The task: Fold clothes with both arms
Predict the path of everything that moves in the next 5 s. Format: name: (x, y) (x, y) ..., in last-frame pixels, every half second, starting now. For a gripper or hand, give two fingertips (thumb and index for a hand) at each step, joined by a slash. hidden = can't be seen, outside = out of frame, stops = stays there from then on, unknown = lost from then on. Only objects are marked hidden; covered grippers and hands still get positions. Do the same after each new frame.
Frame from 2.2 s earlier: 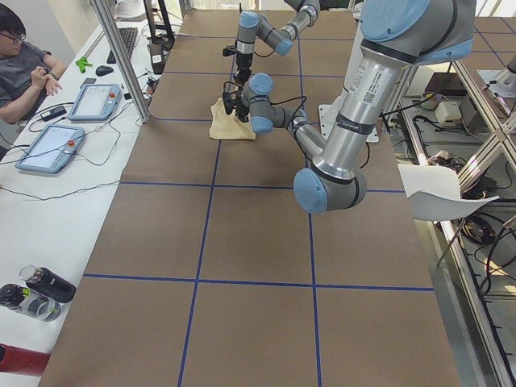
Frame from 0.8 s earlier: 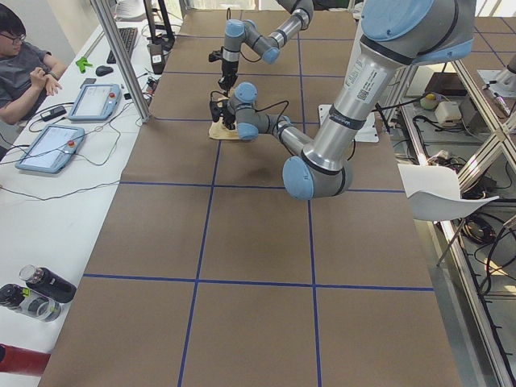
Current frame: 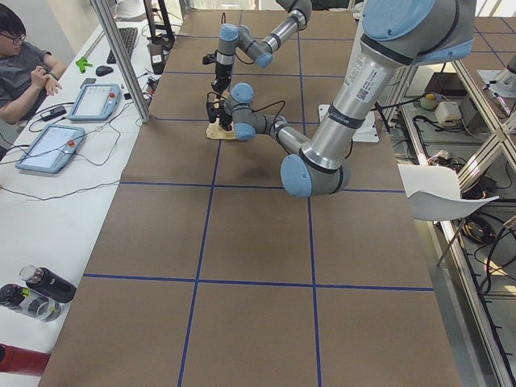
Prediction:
hand on the left: (43, 69)/(48, 76) (43, 69)/(48, 76) (43, 69)/(48, 76) (43, 69)/(48, 76) (43, 69)/(48, 76) (43, 69)/(48, 77) (43, 69)/(49, 77) (43, 69)/(49, 77) (41, 70)/(47, 77) (32, 73)/(37, 80) (24, 74)/(29, 80)
hand on the right: (55, 81)/(62, 89) (55, 81)/(62, 89) (55, 81)/(62, 89) (55, 81)/(62, 89) (55, 81)/(62, 89) (55, 81)/(62, 89) (55, 81)/(62, 89) (55, 81)/(62, 89) (53, 82)/(60, 90) (45, 83)/(50, 93) (38, 84)/(43, 94)
robot's left gripper: (220, 125)/(220, 124) (220, 122)/(219, 120) (218, 128)/(214, 112) (218, 134)/(214, 116) (221, 143)/(218, 124) (222, 148)/(219, 129) (222, 150)/(219, 131) (222, 150)/(219, 131) (222, 148)/(219, 129) stops
robot's right gripper: (219, 99)/(219, 98) (217, 98)/(219, 98) (212, 94)/(221, 90) (223, 99)/(231, 94) (234, 111)/(236, 102) (233, 116)/(233, 106) (229, 119)/(230, 107) (218, 119)/(220, 107) (205, 113)/(206, 101) (203, 111)/(204, 100) (218, 111)/(218, 99)

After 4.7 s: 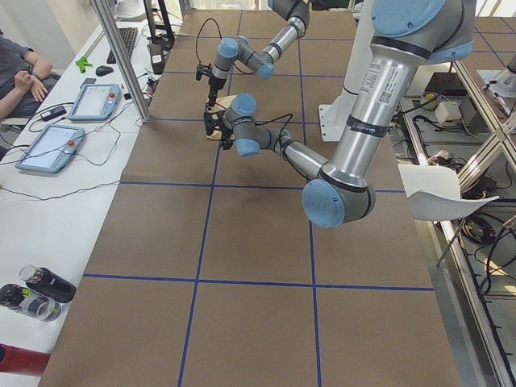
hand on the left: (28, 74)/(32, 81) (22, 73)/(26, 80) (15, 73)/(20, 80) (8, 72)/(13, 79) stops
hand on the right: (41, 84)/(46, 94) (36, 84)/(41, 94) (30, 84)/(35, 93) (24, 84)/(30, 93) stops
robot's left gripper: (221, 146)/(218, 126) (222, 146)/(218, 126) (221, 146)/(218, 127) (221, 146)/(217, 127) (219, 146)/(216, 126) (216, 151)/(216, 131) (208, 171)/(209, 150) (199, 191)/(198, 169) (181, 216)/(188, 194) (179, 250)/(193, 230) (204, 282)/(220, 258)
robot's right gripper: (208, 110)/(209, 99) (221, 113)/(222, 101) (216, 116)/(217, 104) (205, 117)/(206, 106) (199, 115)/(201, 103) (197, 94)/(199, 83) (207, 73)/(208, 63) (216, 57)/(218, 48) (222, 42)/(223, 32) (236, 23)/(234, 14) (249, 19)/(247, 12)

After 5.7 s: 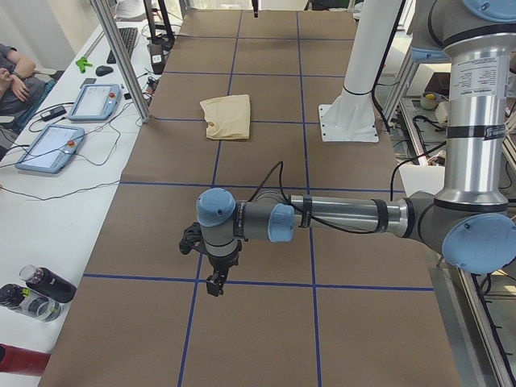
robot's left gripper: (220, 292)/(234, 265) (219, 290)/(233, 264) (220, 289)/(232, 262) (223, 283)/(229, 254) stops
robot's right gripper: (257, 17)/(256, 11) (258, 8)/(258, 3) (259, 5)/outside stops

